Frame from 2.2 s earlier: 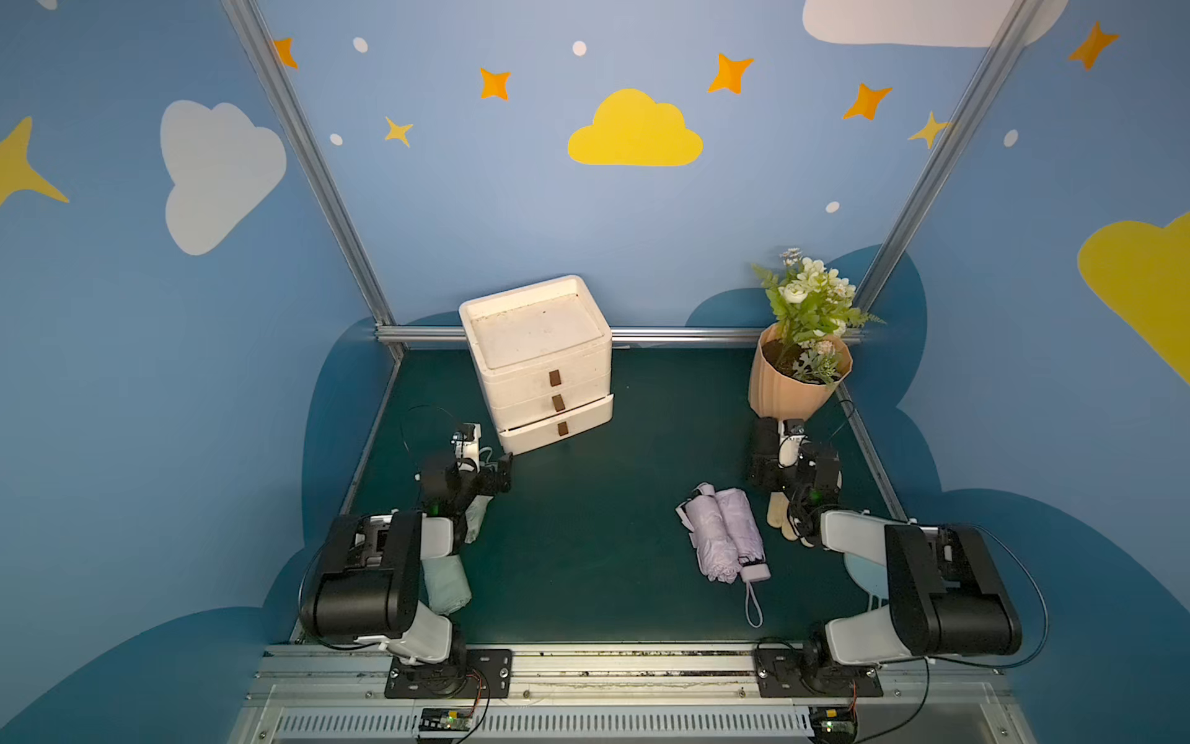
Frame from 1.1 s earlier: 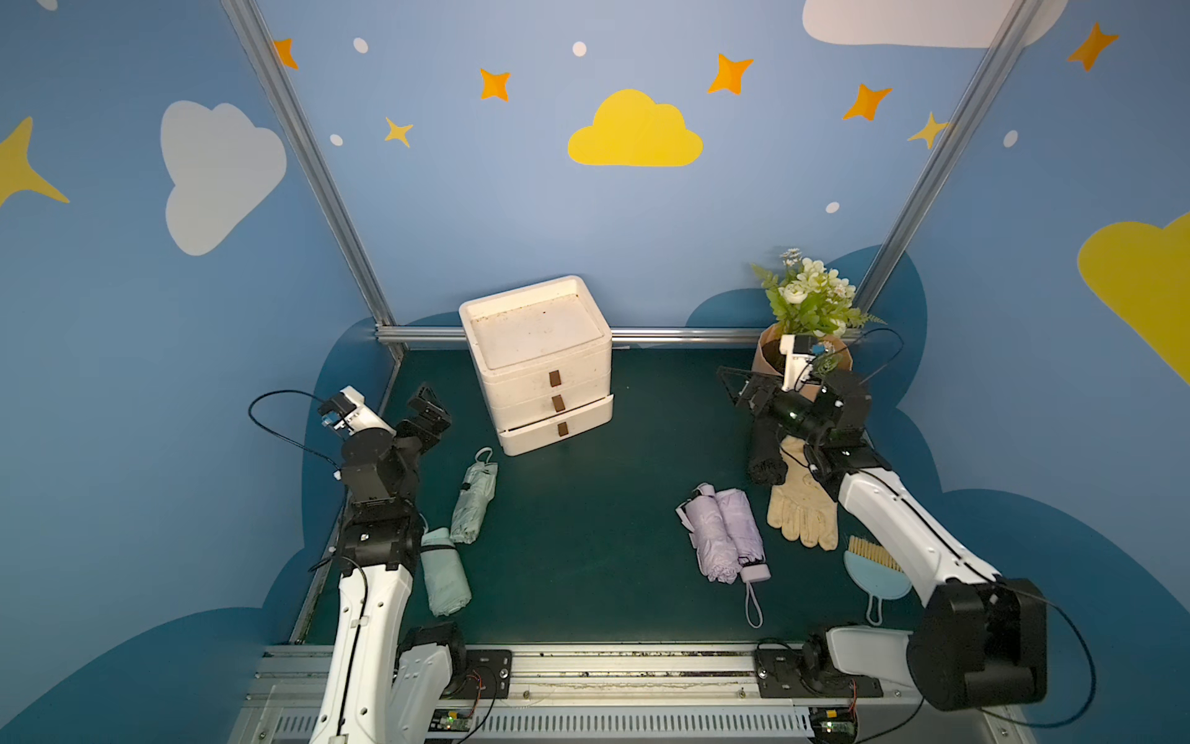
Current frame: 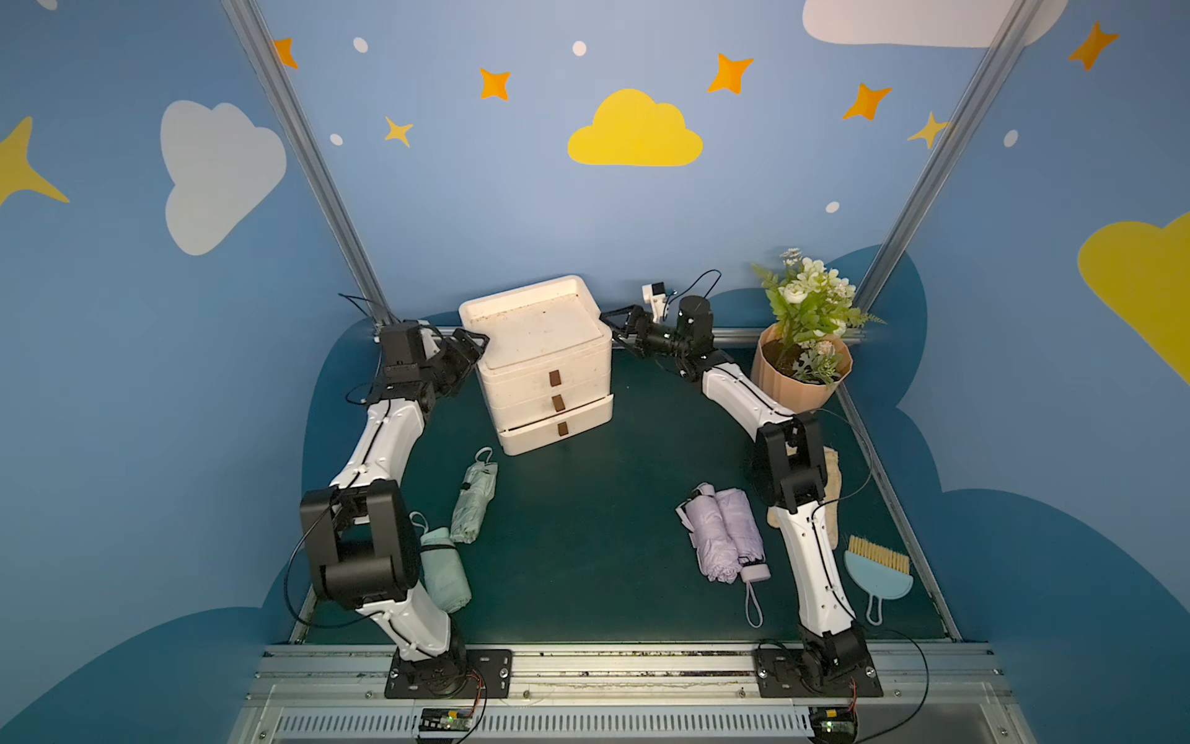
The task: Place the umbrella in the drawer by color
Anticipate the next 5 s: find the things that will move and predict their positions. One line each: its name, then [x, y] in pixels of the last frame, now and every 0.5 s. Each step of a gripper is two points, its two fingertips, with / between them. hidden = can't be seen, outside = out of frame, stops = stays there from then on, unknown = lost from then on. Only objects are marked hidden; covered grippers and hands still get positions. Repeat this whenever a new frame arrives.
white drawer cabinet: [539, 363] [553, 364] [567, 364] [596, 372] [617, 377] stops
white drawer with brown tab: [545, 355] [558, 357] [571, 359] [599, 368] [620, 374] stops
robot's left gripper: [467, 365]/[485, 338] [475, 353]/[496, 331] [497, 353]/[523, 333] [530, 361]/[558, 344] [553, 364]/[585, 350] [513, 379]/[552, 362] [500, 456]/[534, 436] [497, 463]/[530, 442] stops
robot's right gripper: [599, 317]/[610, 333] [589, 330]/[602, 343] [608, 332]/[624, 346] [642, 350]/[659, 363] [666, 355]/[685, 369] [702, 374]/[719, 385] [651, 425]/[663, 435] [624, 401]/[635, 412] [625, 394]/[635, 405] [631, 388]/[638, 398] [634, 384]/[637, 390]

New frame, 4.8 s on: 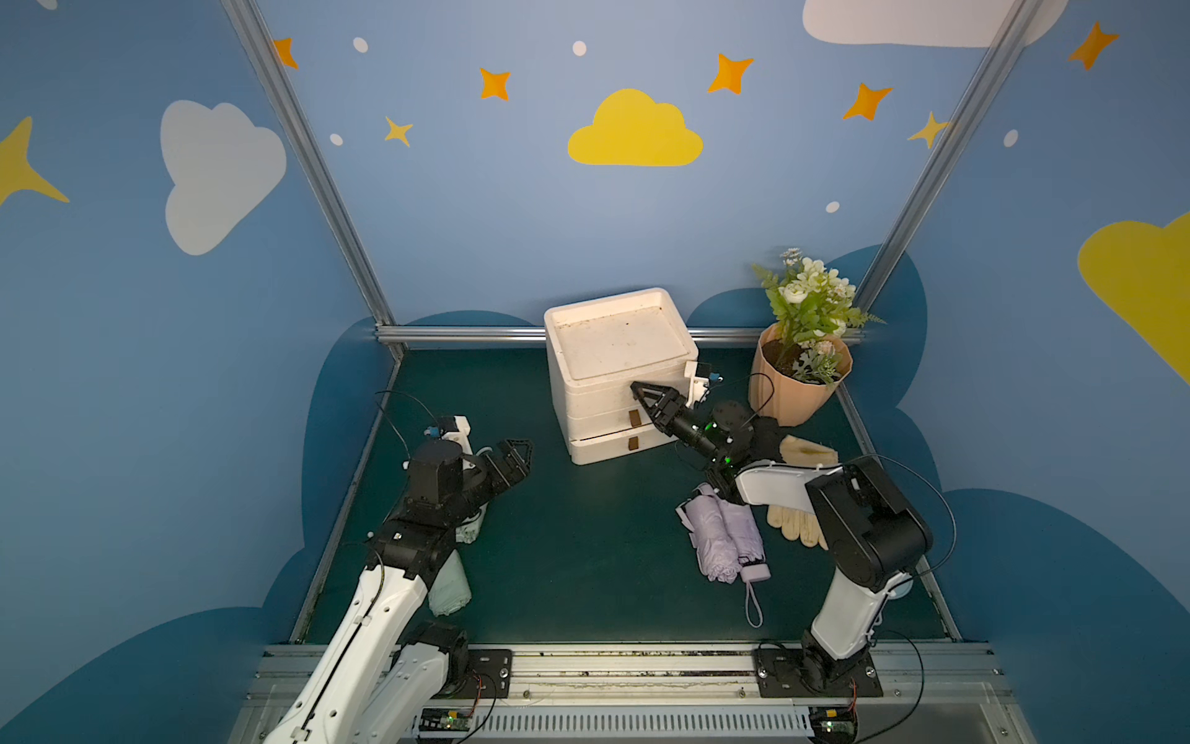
white drawer with brown tab: [627, 370] [627, 370] [627, 373] [631, 387] [636, 400] [639, 407] stops
robot's left gripper: [496, 466]/[530, 444] [496, 466]/[530, 444] [495, 466]/[530, 443] [495, 465]/[529, 443] [487, 463]/[524, 441] [481, 467]/[520, 446] [475, 465]/[518, 446] [464, 463]/[512, 449] [452, 485]/[500, 478] [456, 496]/[497, 495] [469, 500]/[483, 500]
robot's right gripper: [632, 385]/[638, 393] [633, 388]/[636, 393] [635, 394]/[636, 394] [643, 409]/[643, 409] [651, 434]/[651, 434] [657, 447]/[658, 447] [655, 452]/[665, 458] [680, 441]/[710, 442] [726, 440]/[769, 430] [733, 446]/[777, 435] [737, 446]/[780, 436]

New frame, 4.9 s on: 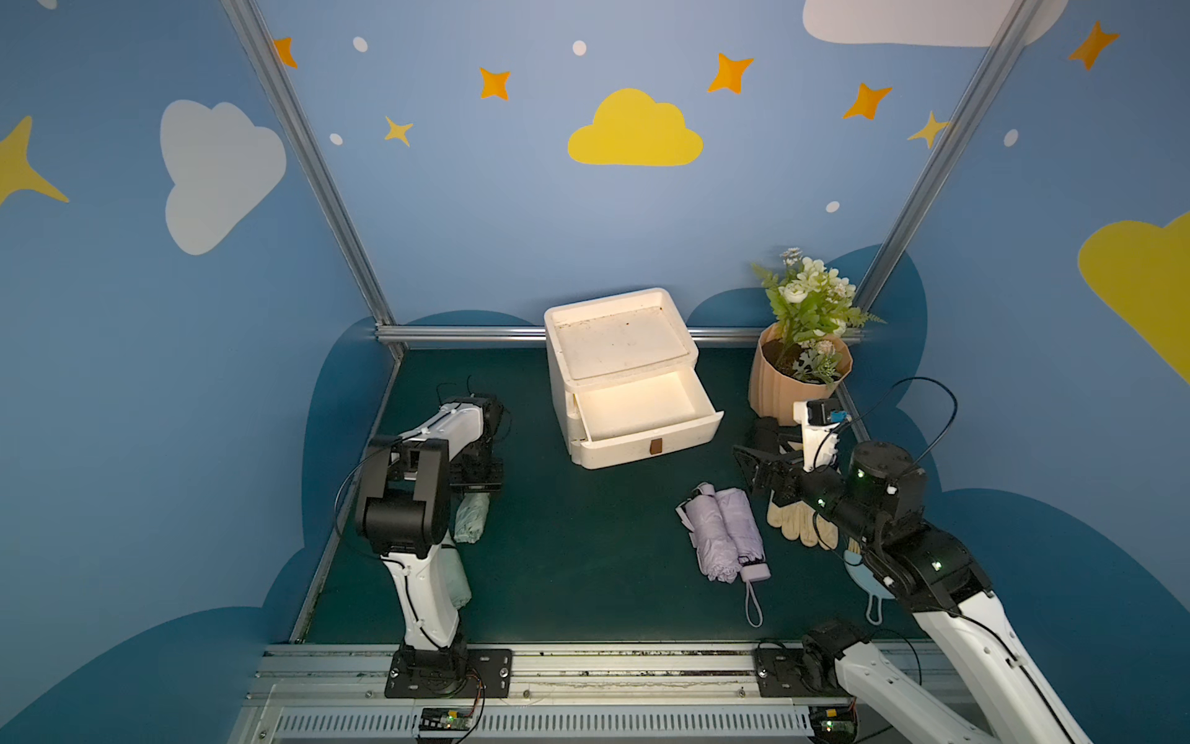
mint green folded umbrella: [474, 500] [495, 448] [547, 407] [612, 400] [634, 404] [638, 405] [641, 404] [647, 389] [647, 396] [643, 404] [637, 398]
robot's left gripper: [465, 500]/[488, 500] [483, 467]/[499, 464] [542, 405]/[555, 400] [613, 397]/[624, 394] [635, 399]/[645, 397] [641, 395]/[650, 394] [644, 397]/[653, 397] [563, 398]/[601, 402] [491, 471]/[533, 457] stops
robot's right gripper: [736, 448]/[779, 437] [732, 447]/[766, 436] [678, 457]/[698, 435] [628, 459]/[648, 434] [632, 447]/[648, 421] [631, 440]/[644, 420] [630, 432]/[635, 424] [662, 418]/[669, 405] [671, 414]/[671, 398] [657, 408]/[655, 394] [654, 401]/[651, 383]

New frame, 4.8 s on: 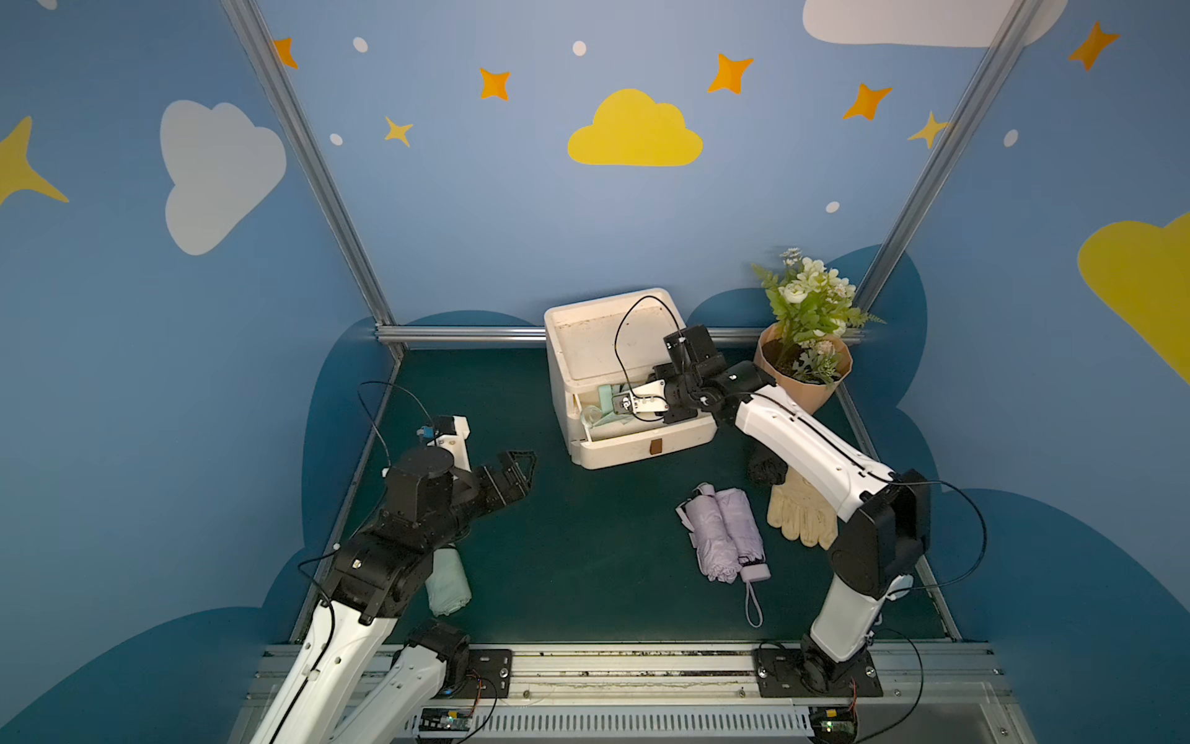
mint green folded umbrella: [444, 571] [444, 571] [444, 571] [444, 571] [444, 571] [444, 571] [448, 565] [463, 543] [521, 445] [561, 427] [602, 409]
robot's left gripper: [493, 472]/[534, 455] [495, 470]/[535, 453] [480, 473]/[521, 452] [437, 507]/[489, 484] [420, 555]/[470, 527] [424, 577]/[463, 541] [443, 577]/[465, 557] [460, 556]/[474, 544] [524, 452]/[535, 446] [609, 393]/[616, 394] [639, 401]/[645, 403]
robot's right gripper: [653, 400]/[651, 385] [655, 411]/[650, 376] [657, 394]/[655, 348] [683, 367]/[712, 311] [707, 422]/[748, 388] [713, 427]/[755, 394] [712, 425]/[754, 393] [707, 428]/[747, 397] [676, 450]/[693, 428] [655, 422]/[655, 420] [654, 417]/[644, 416]

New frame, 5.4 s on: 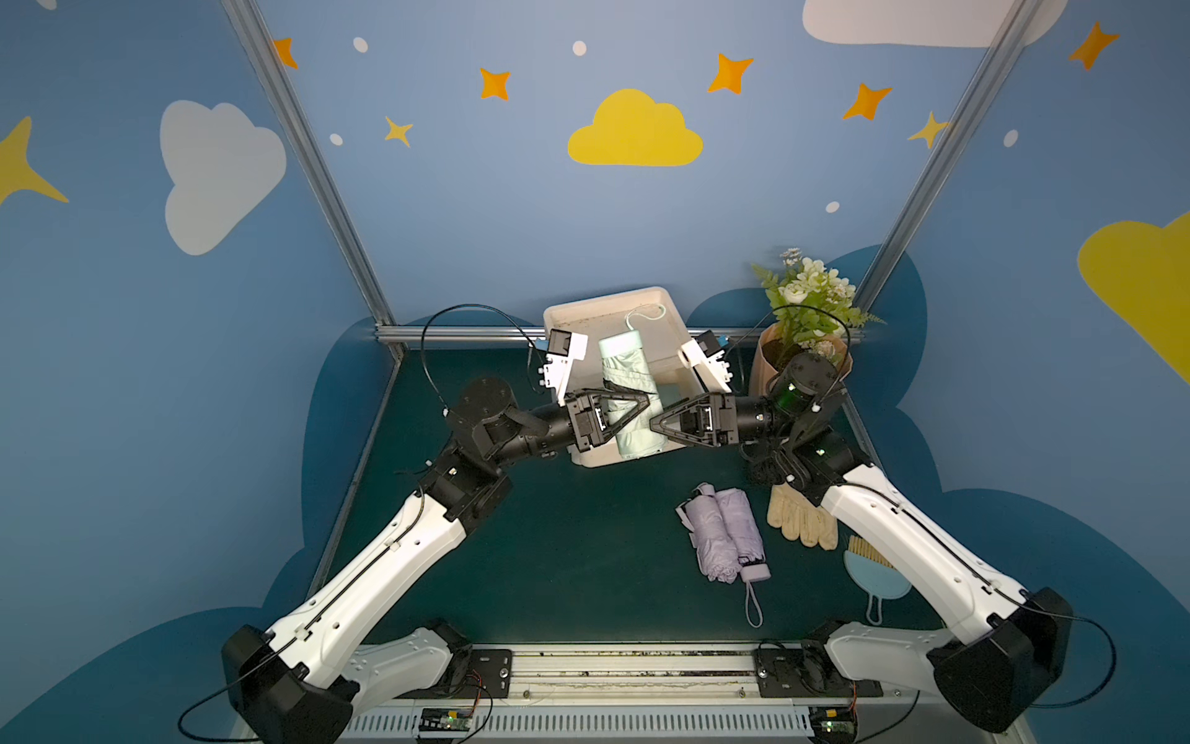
mint green folded umbrella: [634, 394] [636, 398] [639, 407] [650, 413] [652, 415] [642, 419] stops
robot's left gripper: [641, 396]/[646, 398] [648, 397]/[652, 399] [588, 396]/[619, 405] [506, 452]/[551, 449] [499, 467]/[544, 462] [504, 466]/[549, 460] [507, 464]/[551, 458] [510, 463]/[554, 456] [513, 450]/[556, 442] [513, 392]/[557, 379] [528, 352]/[564, 343]
robot's right gripper: [649, 424]/[640, 425] [644, 426]/[640, 427] [653, 430]/[653, 425] [674, 440]/[676, 427] [693, 404]/[689, 391] [678, 405]/[674, 393] [665, 413]/[663, 400] [665, 422]/[660, 402] [669, 406]/[667, 374] [690, 390]/[714, 341] [669, 471]/[695, 450]

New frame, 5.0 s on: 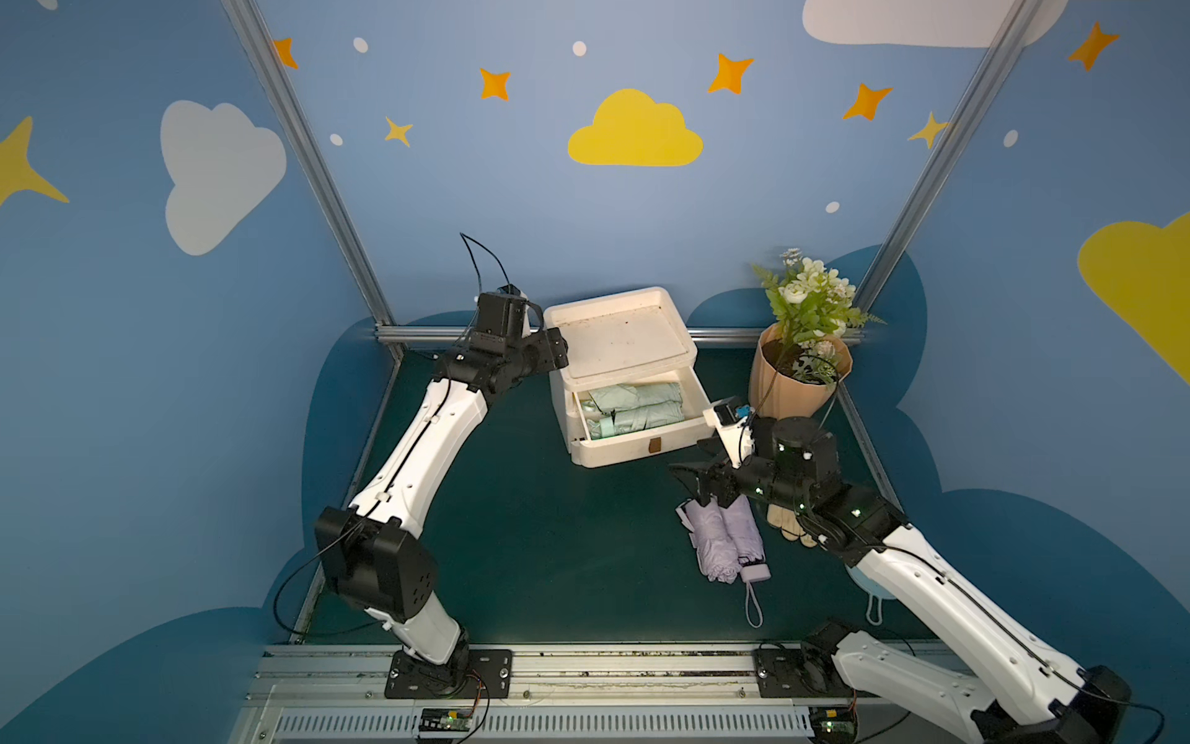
white drawer with brown tab: [642, 413] [642, 413] [638, 409] [630, 402] [628, 395] [628, 392] [629, 391] [631, 392] [632, 392] [632, 391] [628, 383]
mint green folded umbrella: [634, 396] [634, 396] [631, 393] [623, 383] [623, 377] stops
mint green folded umbrella: [636, 420] [636, 420] [632, 417] [627, 404] [626, 397] [625, 394] [625, 393] stops
robot's left gripper: [526, 353]/[563, 344] [540, 349]/[566, 343] [548, 347]/[561, 345] [544, 340]/[554, 338] stops
robot's right gripper: [671, 467]/[698, 444] [649, 477]/[669, 469] [635, 454]/[654, 446] [624, 445]/[641, 436] [633, 432]/[649, 423] [639, 426]/[654, 416] [685, 410]/[705, 403] [684, 393]/[702, 386] [708, 406]/[731, 397] [669, 424]/[680, 422] [662, 401]/[672, 399]

